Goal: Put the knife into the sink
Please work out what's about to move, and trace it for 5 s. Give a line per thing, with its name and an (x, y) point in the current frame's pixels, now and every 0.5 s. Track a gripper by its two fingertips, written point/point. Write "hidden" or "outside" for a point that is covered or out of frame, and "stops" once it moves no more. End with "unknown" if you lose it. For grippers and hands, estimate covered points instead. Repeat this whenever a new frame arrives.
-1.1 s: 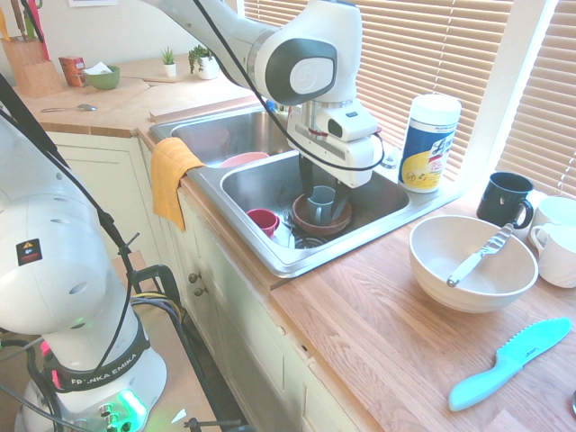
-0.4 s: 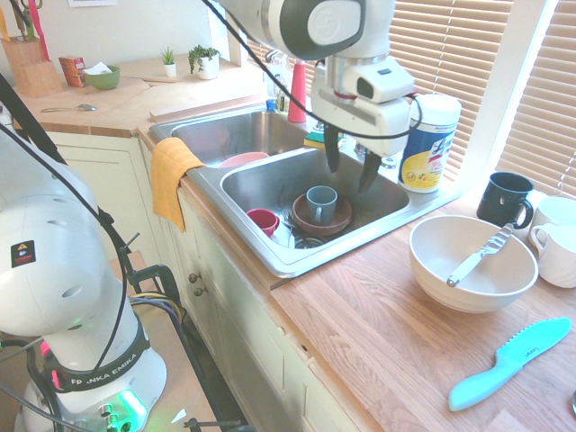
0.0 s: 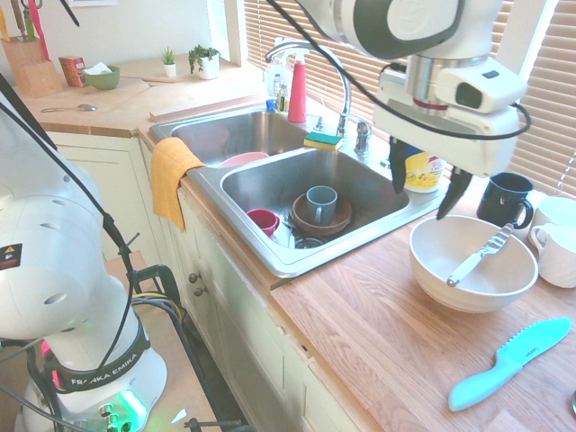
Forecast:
white-handled table knife: (481, 253) (481, 253) (481, 253) (481, 253) (481, 253) (481, 253) (480, 251) (476, 227) (409, 153) (346, 176) (334, 208)
gripper: (432, 210)/(395, 187) (489, 243)/(438, 218) (501, 263)/(451, 235) (494, 276)/(447, 246) (493, 279)/(447, 248) (483, 277)/(452, 256) (474, 272)/(460, 262) (468, 238)/(463, 235) (398, 163)/(395, 161) (338, 185)/(336, 183) (326, 216)/(325, 214)

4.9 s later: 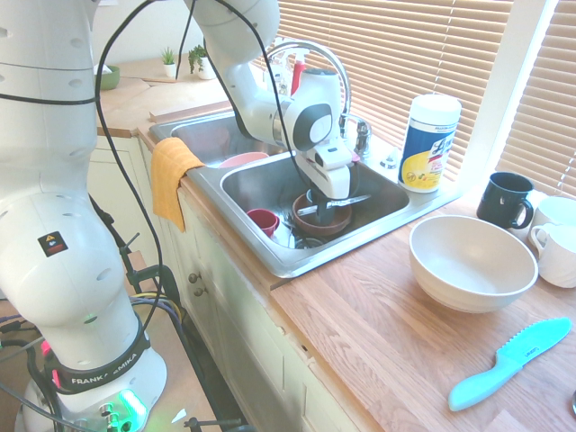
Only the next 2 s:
white-handled table knife: (334, 204) (331, 233) (328, 238) stops
gripper: (325, 212)/(323, 210) (326, 240)/(325, 238) (322, 247)/(320, 245) (321, 251)/(318, 247) (330, 239)/(322, 230)

